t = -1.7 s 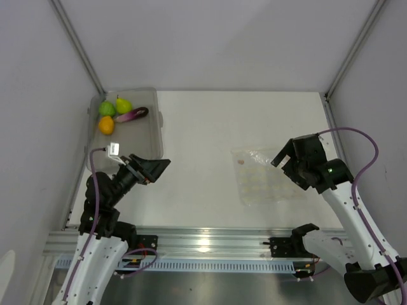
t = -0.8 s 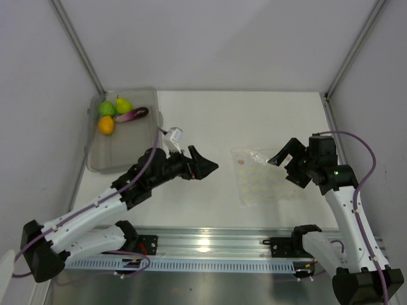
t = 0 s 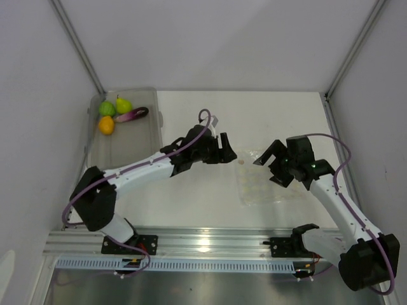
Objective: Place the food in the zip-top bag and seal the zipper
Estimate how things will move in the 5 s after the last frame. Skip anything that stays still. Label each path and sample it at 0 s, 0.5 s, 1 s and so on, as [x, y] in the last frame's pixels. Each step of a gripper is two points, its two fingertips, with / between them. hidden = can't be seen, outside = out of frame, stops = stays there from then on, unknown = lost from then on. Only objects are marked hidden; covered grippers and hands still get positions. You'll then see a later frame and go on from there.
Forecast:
clear zip-top bag: [268, 175] [268, 175] [268, 175] [269, 175] [271, 175] [264, 174] [257, 172] [250, 173] [243, 174] [237, 176] [229, 177]
robot's left gripper: [221, 157]/[236, 156] [232, 163]/[244, 161] [228, 156]/[239, 153] [236, 151]/[243, 148] [234, 155]/[242, 153] [229, 161]/[237, 158] [228, 160]/[237, 156] [223, 158]/[232, 154] [227, 157]/[227, 157] [219, 155]/[219, 155] [217, 165]/[217, 165]
robot's right gripper: [255, 163]/[270, 178] [261, 157]/[274, 173] [265, 157]/[279, 173] [268, 152]/[282, 169] [267, 152]/[279, 169] [261, 166]/[273, 182] [237, 160]/[249, 175] [238, 164]/[250, 179] [240, 165]/[252, 180] [256, 154]/[272, 169] [251, 150]/[267, 167]

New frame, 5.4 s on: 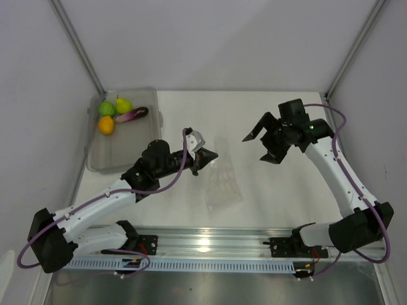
clear zip-top bag: [223, 177] [214, 168] [214, 174] [214, 179] [212, 178] [210, 179] [211, 179] [212, 179] [213, 179] [218, 168] [245, 166]
robot's left gripper: [218, 155]/[218, 155] [219, 154]/[219, 154] [220, 156]/[220, 156] [220, 156]/[220, 156] [221, 156]/[221, 156] [221, 157]/[221, 157] [221, 157]/[221, 157] [221, 157]/[221, 157] [222, 157]/[222, 157] [221, 160]/[221, 160] [217, 164]/[218, 167]
robot's right gripper: [244, 141]/[260, 158] [244, 134]/[258, 153] [244, 138]/[258, 157] [254, 156]/[268, 176] [251, 172]/[265, 191] [244, 171]/[256, 193] [247, 165]/[258, 187] [243, 168]/[254, 190] [236, 171]/[244, 188] [232, 161]/[232, 161] [255, 141]/[255, 141]

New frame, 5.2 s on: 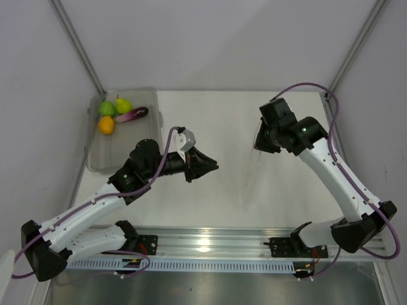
clear zip-top bag: [256, 166] [250, 175] [247, 177] [246, 177] [245, 176] [243, 174] [235, 167] [231, 162] [234, 163] [235, 161] [235, 159]
robot's left gripper: [218, 163]/[219, 165] [229, 168]/[231, 173] [231, 166]/[238, 174] [234, 164]/[243, 171] [236, 166]/[237, 167] [218, 162]/[218, 162] [203, 162]/[203, 162] [204, 162]/[211, 165] [200, 154]/[217, 162] [181, 136]/[201, 137] [161, 124]/[182, 117]
robot's right gripper: [257, 147]/[257, 147] [250, 157]/[250, 157] [249, 157]/[249, 157] [247, 158]/[247, 158] [246, 157]/[246, 157] [249, 157]/[249, 157] [243, 150]/[243, 150] [234, 147]/[234, 147] [233, 152]/[233, 152] [233, 149]/[233, 149] [236, 147]/[236, 147]

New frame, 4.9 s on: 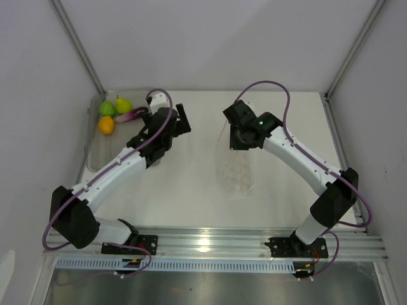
purple eggplant: [132, 115] hidden [132, 115] [132, 115] [132, 115] [132, 115] [131, 115] [130, 116] [130, 116] [130, 119] [138, 124]
robot's left gripper: [162, 125]/[184, 119] [143, 110]/[160, 96] [132, 107]/[144, 92] [130, 113]/[143, 99] [136, 119]/[147, 106] [136, 126]/[142, 110] [140, 126]/[140, 108] [135, 126]/[135, 111] [136, 128]/[135, 112] [136, 124]/[137, 117] [143, 127]/[144, 119]

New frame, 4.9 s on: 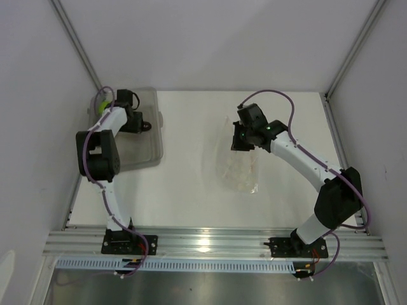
clear zip-top bag: [237, 158] [238, 159] [240, 160] [242, 159] [244, 154] [231, 156] [228, 163] [224, 163] [220, 161] [221, 159] [218, 132]
purple eggplant: [135, 124] [144, 123] [171, 120] [198, 150] [209, 164] [211, 170] [212, 168] [206, 158] [206, 156] [224, 167] [213, 151]
robot's left gripper: [141, 131]/[142, 123] [146, 128]/[150, 120] [171, 128]/[178, 125] [203, 165]/[206, 168] [207, 174]/[212, 173] [208, 180]/[214, 178] [210, 178]/[216, 173] [205, 167]/[212, 161] [198, 163]/[209, 157] [189, 156]/[203, 154] [178, 142]/[192, 145]
robot's right gripper: [232, 148]/[232, 148] [233, 150]/[233, 150] [235, 150]/[235, 150] [237, 150]/[237, 150] [239, 144]/[239, 144] [227, 148]/[227, 148] [225, 155]/[225, 155] [218, 160]/[218, 160] [215, 155]/[215, 155] [215, 154]/[215, 154] [219, 124]/[219, 124]

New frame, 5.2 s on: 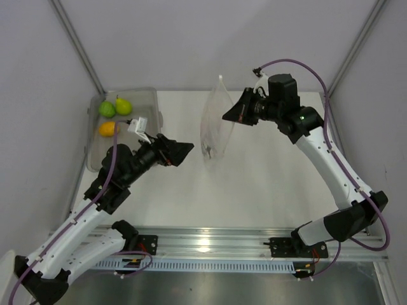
clear zip-top bag: [217, 124] [230, 134] [232, 143] [230, 149] stops
purple eggplant: [210, 146] [227, 154] [231, 160] [230, 165] stops
robot's left gripper: [177, 141]/[192, 143] [162, 129]/[181, 122] [141, 126]/[158, 113] [120, 131]/[135, 117] [103, 127]/[117, 115] [102, 123]/[117, 112] [99, 135]/[114, 125] [103, 136]/[117, 126] [105, 142]/[118, 132] [106, 148]/[118, 135] [100, 137]/[112, 123]
robot's right gripper: [223, 117]/[223, 117] [235, 124]/[235, 124] [235, 136]/[235, 136] [232, 138]/[232, 138] [229, 139]/[229, 139] stops

